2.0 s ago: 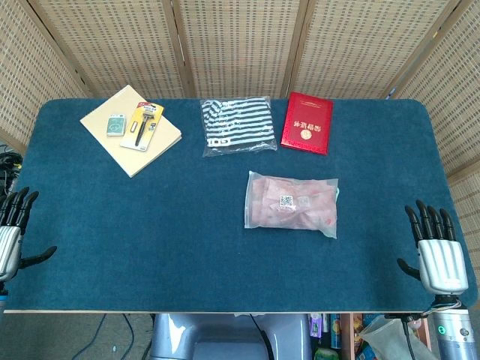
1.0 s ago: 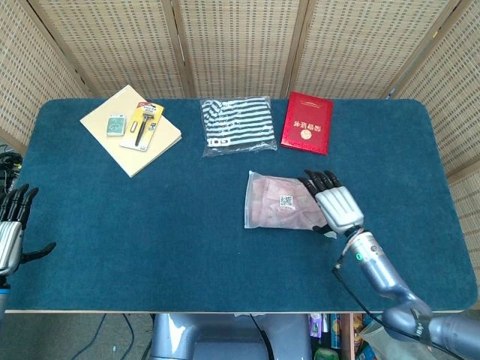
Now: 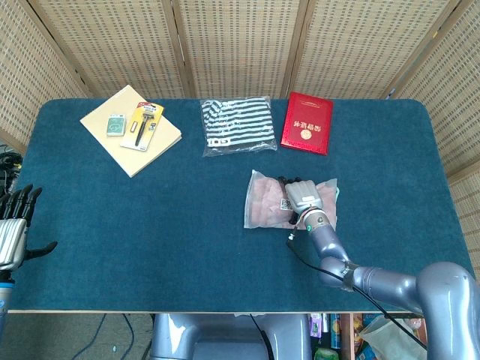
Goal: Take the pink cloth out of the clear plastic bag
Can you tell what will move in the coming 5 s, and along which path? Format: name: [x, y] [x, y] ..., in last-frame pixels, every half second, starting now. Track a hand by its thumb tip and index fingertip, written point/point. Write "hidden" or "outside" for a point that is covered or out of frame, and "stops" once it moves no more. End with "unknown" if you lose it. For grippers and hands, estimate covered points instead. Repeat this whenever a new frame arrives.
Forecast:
pink floral cloth: [292, 203] [274, 203] [241, 196] [234, 193] [231, 191] [232, 191] [235, 194] [229, 199] [229, 197] [232, 196] [233, 195]
clear plastic bag: [290, 203] [274, 204] [241, 196] [235, 193] [232, 191] [233, 191] [236, 194] [229, 199] [230, 196] [234, 194] [235, 193]
left robot hand: [57, 242]/[41, 188] [66, 232]/[53, 178] [121, 205]/[126, 169] [169, 202]/[175, 173] [185, 210]/[195, 175] [191, 208]/[207, 177] [194, 208]/[207, 178] [198, 206]/[205, 181] [205, 199]/[211, 176] [210, 198]/[216, 177] [212, 199]/[218, 178]
right robot hand: [290, 221]/[281, 181] [272, 214]/[262, 184] [245, 207]/[227, 178] [235, 204]/[220, 175] [232, 203]/[215, 174] [233, 202]/[217, 173] [246, 207]/[231, 175] [293, 218]/[269, 174] [290, 214]/[269, 203] [260, 219]/[238, 236] [247, 217]/[229, 231]

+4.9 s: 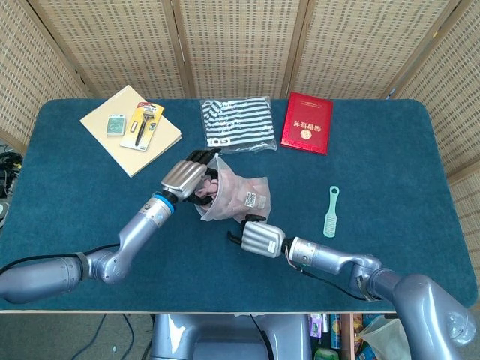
pink floral cloth: [233, 195] [234, 195] [234, 195] [234, 194] [232, 195] [232, 197] [232, 197] [231, 197] [227, 193] [194, 180] [131, 168]
clear plastic bag: [235, 193] [235, 194] [235, 194] [235, 193] [233, 194] [232, 196] [231, 196] [231, 196] [233, 194] [259, 185] [299, 176]
left robot hand: [211, 199]/[217, 178] [213, 199]/[218, 179] [214, 201]/[219, 180] [214, 201]/[219, 180] [213, 200]/[217, 180] [211, 200]/[215, 179] [210, 200]/[214, 179] [210, 198]/[213, 178] [203, 191]/[205, 170] [168, 168]/[169, 148] [115, 154]/[113, 124]
right robot hand: [246, 218]/[228, 232] [248, 214]/[233, 228] [246, 214]/[233, 225] [245, 213]/[235, 223] [244, 214]/[234, 224] [243, 214]/[236, 224] [244, 214]/[237, 224] [245, 213]/[238, 224] [253, 209]/[245, 221] [283, 200]/[275, 213] [321, 190]/[310, 204]

